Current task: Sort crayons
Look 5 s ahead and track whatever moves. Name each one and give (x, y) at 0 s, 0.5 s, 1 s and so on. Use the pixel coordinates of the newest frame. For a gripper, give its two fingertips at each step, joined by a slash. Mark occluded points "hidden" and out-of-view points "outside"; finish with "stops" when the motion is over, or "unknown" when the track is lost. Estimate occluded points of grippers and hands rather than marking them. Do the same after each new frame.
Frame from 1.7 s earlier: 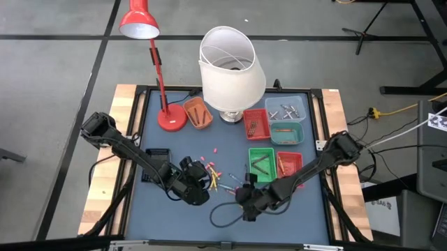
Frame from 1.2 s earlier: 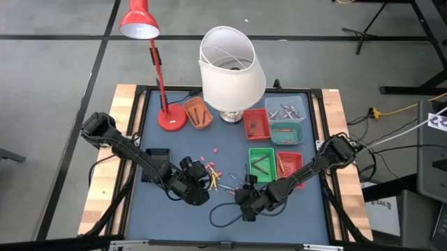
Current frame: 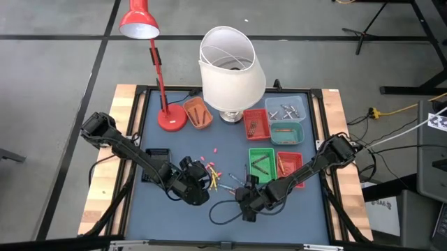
robot's left gripper: (208, 177)/(209, 180) (208, 177)/(209, 180) (207, 179)/(208, 182) (199, 183)/(200, 187) (200, 181)/(201, 184) (203, 172)/(205, 176) (202, 148)/(205, 151) (193, 121)/(195, 123) (193, 114)/(196, 116) stops
robot's right gripper: (240, 201)/(241, 197) (241, 200)/(241, 199) (241, 201)/(241, 201) (239, 198)/(239, 198) (245, 166)/(245, 165) (257, 140)/(257, 139) (264, 123)/(264, 123) (264, 127)/(265, 126) (264, 128)/(265, 126) (261, 129)/(264, 124) (259, 134)/(261, 130)

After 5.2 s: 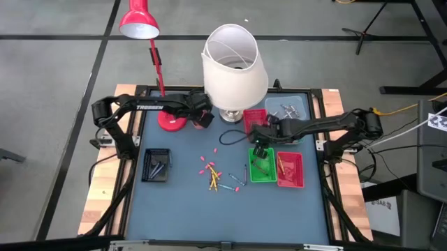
white table lamp: (235, 71) (235, 70) (235, 71) (235, 74) (234, 79) stops
robot's left gripper: (195, 113)/(198, 115) (195, 112)/(198, 113) (195, 113)/(199, 114) (196, 116)/(200, 117) (196, 117)/(199, 118) (195, 116)/(198, 117) (195, 116)/(198, 117) (201, 130)/(203, 133) (210, 150)/(212, 153) (211, 161)/(213, 165) (210, 166)/(212, 170)
robot's right gripper: (257, 138)/(259, 133) (256, 142)/(257, 137) (255, 142)/(256, 137) (255, 142)/(257, 137) (255, 142)/(256, 137) (255, 142)/(257, 137) (256, 145)/(258, 140) (260, 161)/(261, 155) (261, 167)/(261, 162) (261, 173)/(260, 167) (260, 169)/(260, 164)

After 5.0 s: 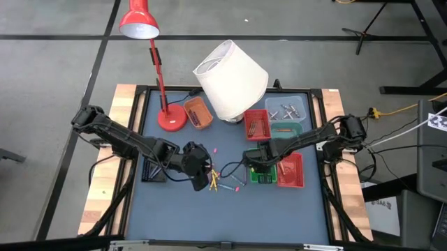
dark purple crayon: hidden hidden hidden hidden hidden hidden (229, 161) (220, 160) (218, 160) (217, 160) hidden
robot's left gripper: (210, 166)/(212, 170) (210, 167)/(212, 171) (211, 167)/(212, 171) (211, 167)/(212, 171) (209, 171)/(210, 174) (208, 171)/(209, 175) (216, 165)/(217, 169) (219, 161)/(220, 166) (221, 157)/(223, 161) (222, 158)/(222, 159) (220, 154)/(220, 154)
robot's right gripper: (260, 169)/(260, 164) (259, 170)/(260, 165) (259, 170)/(260, 165) (260, 168)/(260, 168) (259, 166)/(259, 166) (254, 164)/(254, 164) (228, 162)/(228, 161) (221, 161)/(221, 160) (221, 161)/(221, 160) (221, 161)/(221, 160) (229, 166)/(228, 159)

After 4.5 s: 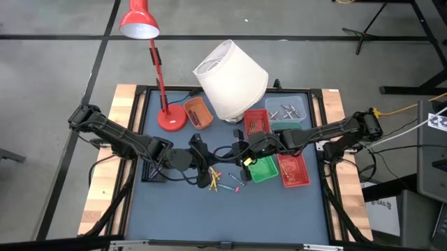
dark purple crayon: (217, 160) hidden hidden hidden hidden hidden hidden hidden hidden (195, 111) (195, 111)
violet crayon: hidden hidden (246, 175) (246, 175) (246, 175) (246, 175) (246, 175) (246, 175) (246, 176) (240, 177) (234, 177)
robot's left gripper: (222, 158)/(222, 159) (220, 154)/(220, 154) (203, 126)/(204, 126) (197, 107)/(198, 107) (195, 103)/(197, 106) (197, 107)/(199, 110) (197, 107)/(199, 110) (197, 107)/(199, 110) (197, 108)/(200, 111) (201, 117)/(203, 119) (205, 139)/(207, 143)
robot's right gripper: (221, 161)/(221, 160) (229, 166)/(228, 159) (239, 167)/(238, 160) (239, 167)/(238, 160) (248, 167)/(247, 160) (258, 162)/(257, 156) (254, 162)/(253, 156) (255, 162)/(254, 156) (256, 161)/(255, 159) (254, 160)/(254, 159) (256, 157)/(256, 156)

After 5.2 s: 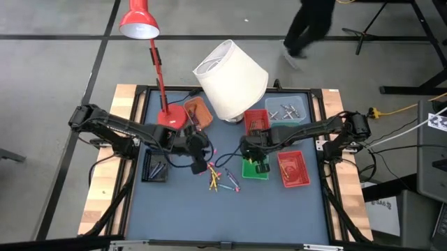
dark purple crayon: hidden hidden (219, 153) (217, 153) (216, 153) (215, 153) (211, 143) hidden hidden hidden (200, 116)
robot's left gripper: (209, 148)/(210, 152) (211, 161)/(211, 165) (211, 157)/(212, 161) (214, 153)/(215, 156) (214, 154)/(214, 155) (214, 153)/(214, 153) (208, 137)/(208, 137) (197, 108)/(198, 109) (196, 111)/(198, 112) (205, 142)/(205, 144) (212, 171)/(212, 177)
robot's right gripper: (252, 155)/(252, 154) (227, 154)/(226, 152) (218, 153)/(218, 151) (216, 153)/(216, 152) (216, 153)/(216, 152) (216, 154)/(216, 150) (224, 158)/(224, 152) (227, 161)/(227, 155) (228, 167)/(228, 161) (231, 176)/(230, 170) (235, 179)/(234, 173)

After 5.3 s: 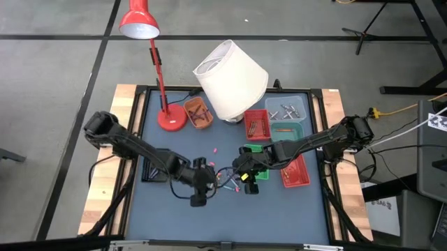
light blue crayon: (226, 187) (226, 187) (226, 187) (226, 187) (225, 195) (222, 207) (220, 219) (218, 228) stops
robot's left gripper: (212, 183)/(212, 190) (209, 187)/(211, 193) (210, 186)/(213, 191) (211, 186)/(212, 188) (210, 186)/(210, 186) (211, 182)/(211, 182) (214, 180)/(214, 180) (224, 185)/(224, 185) (228, 182)/(228, 182) stops

